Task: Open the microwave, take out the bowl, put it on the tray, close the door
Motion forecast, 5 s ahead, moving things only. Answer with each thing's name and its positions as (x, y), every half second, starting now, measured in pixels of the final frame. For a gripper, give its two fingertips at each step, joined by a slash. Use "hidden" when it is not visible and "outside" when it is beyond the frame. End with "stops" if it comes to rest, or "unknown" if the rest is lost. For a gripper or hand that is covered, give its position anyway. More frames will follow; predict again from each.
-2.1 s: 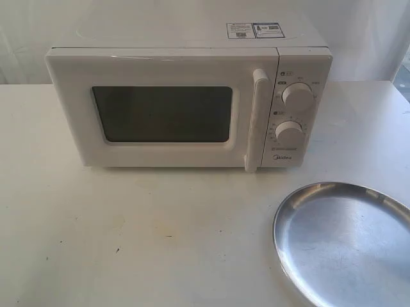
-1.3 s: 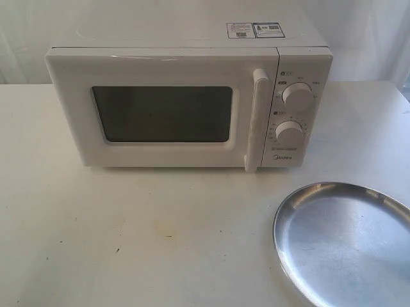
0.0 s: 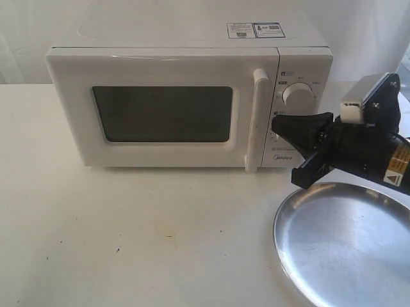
white microwave door: (163, 108) (163, 108) (163, 108) (162, 113) (162, 129) (132, 166) (60, 182) (44, 184) stops
cream bowl: hidden hidden hidden hidden hidden (179, 109) (179, 109) (179, 109) (184, 102) (212, 126) (256, 166)
robot's right gripper: (272, 123)/(272, 123) (257, 120)/(274, 104) (242, 112)/(249, 106) (240, 117)/(246, 110) (226, 163)/(228, 154) (239, 226)/(239, 199) (191, 122)/(191, 122) (164, 138)/(178, 112) (166, 137)/(176, 119) (162, 137)/(164, 135) (311, 238)/(314, 236)

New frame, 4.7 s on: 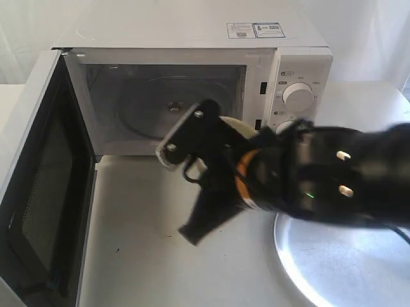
white microwave door: (44, 184) (44, 184) (44, 184) (44, 184) (44, 184) (44, 184) (62, 176) (123, 147) (161, 115) (163, 108) (163, 108)
cream bowl: (227, 146) (275, 180) (322, 214) (359, 242) (359, 242) hidden hidden hidden (359, 242) stops
robot's right gripper: (199, 181)/(201, 179) (329, 260)/(331, 258) (325, 259)/(331, 255) (279, 234)/(292, 225) (125, 115)/(125, 115) outside outside (64, 73)/(64, 73) (249, 8)/(249, 8) outside (225, 206)/(225, 206)

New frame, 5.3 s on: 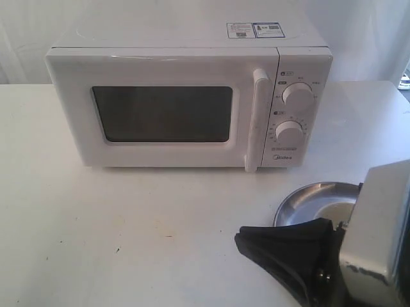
robot's right gripper: (238, 240)/(238, 240) outside outside outside outside outside stops

